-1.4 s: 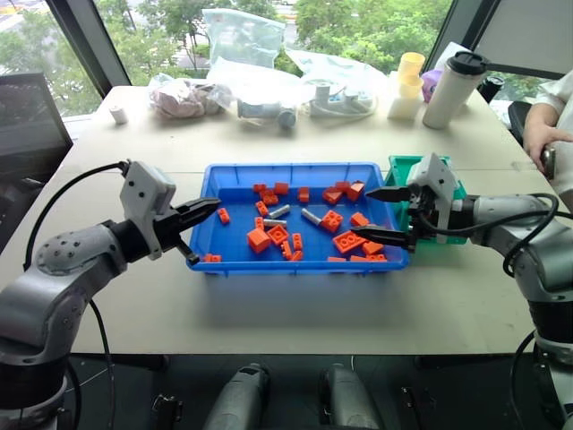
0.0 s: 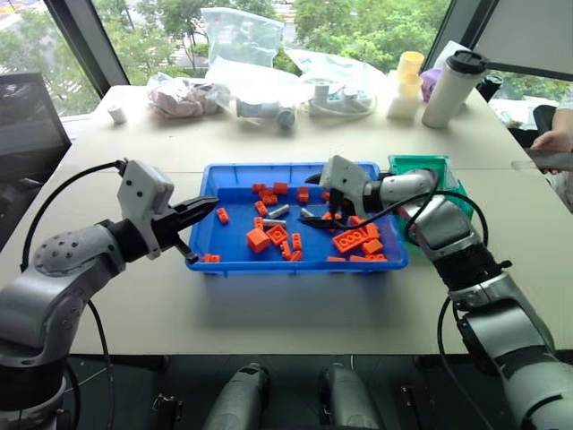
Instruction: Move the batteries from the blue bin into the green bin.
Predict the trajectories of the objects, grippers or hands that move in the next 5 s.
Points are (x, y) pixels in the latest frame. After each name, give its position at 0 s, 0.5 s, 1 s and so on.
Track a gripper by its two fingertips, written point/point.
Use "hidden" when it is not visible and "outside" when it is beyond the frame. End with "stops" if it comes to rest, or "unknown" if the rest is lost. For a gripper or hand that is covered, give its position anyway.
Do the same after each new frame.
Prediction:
gray battery: (275, 223) (270, 223) (267, 224) (264, 224) (255, 227) (362, 163) (407, 172) hidden (391, 197) (389, 196) hidden
gray battery: (279, 212) (274, 212) (270, 212) (268, 212) (266, 212) (272, 211) (268, 211) (269, 211) (266, 212) (262, 214) (284, 182)
gray battery: (311, 217) hidden hidden hidden hidden (304, 216) (300, 215) (301, 215) hidden hidden (297, 215)
right gripper: (299, 219)/(304, 181) (282, 224)/(289, 188) (276, 233)/(283, 198) (270, 236)/(276, 210) (261, 230)/(263, 224) (368, 172)/(372, 165) (413, 184)/(417, 176) (309, 194)/(322, 164) (266, 216)/(276, 183) (257, 224)/(264, 207) (285, 189)/(290, 180)

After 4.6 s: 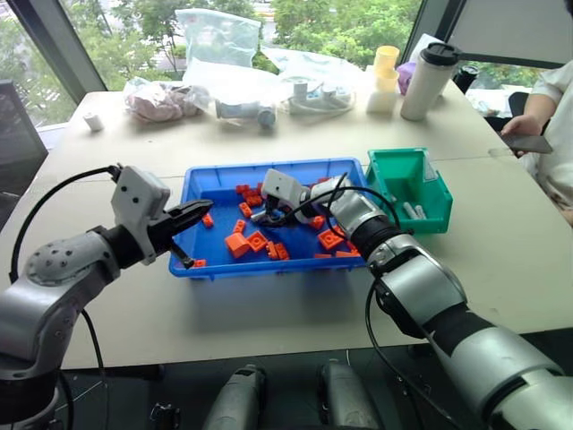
gray battery: (261, 215) (289, 174) (382, 156) (398, 175) (398, 205) hidden hidden hidden hidden (398, 214) (396, 213)
gray battery: hidden (297, 215) (300, 215) (299, 215) (299, 215) (298, 215) (297, 215) (297, 215) (296, 216) (383, 163) (407, 197)
left gripper: (209, 209)/(214, 202) (205, 206)/(209, 199) (215, 209)/(219, 202) (222, 209)/(226, 202) (226, 213)/(229, 206) (226, 213)/(230, 206) (226, 217)/(230, 210) (226, 215)/(230, 208) (225, 213)/(229, 206) (229, 211)/(234, 203) (234, 209)/(238, 201)
right gripper: (256, 223)/(263, 211) (292, 180)/(296, 172) (383, 163)/(389, 157) (399, 183)/(406, 176) (397, 195)/(418, 175) (344, 209)/(364, 185) (293, 224)/(313, 197) (286, 230)/(303, 202) (291, 218)/(295, 210) (374, 153)/(383, 141) (403, 170)/(421, 149)

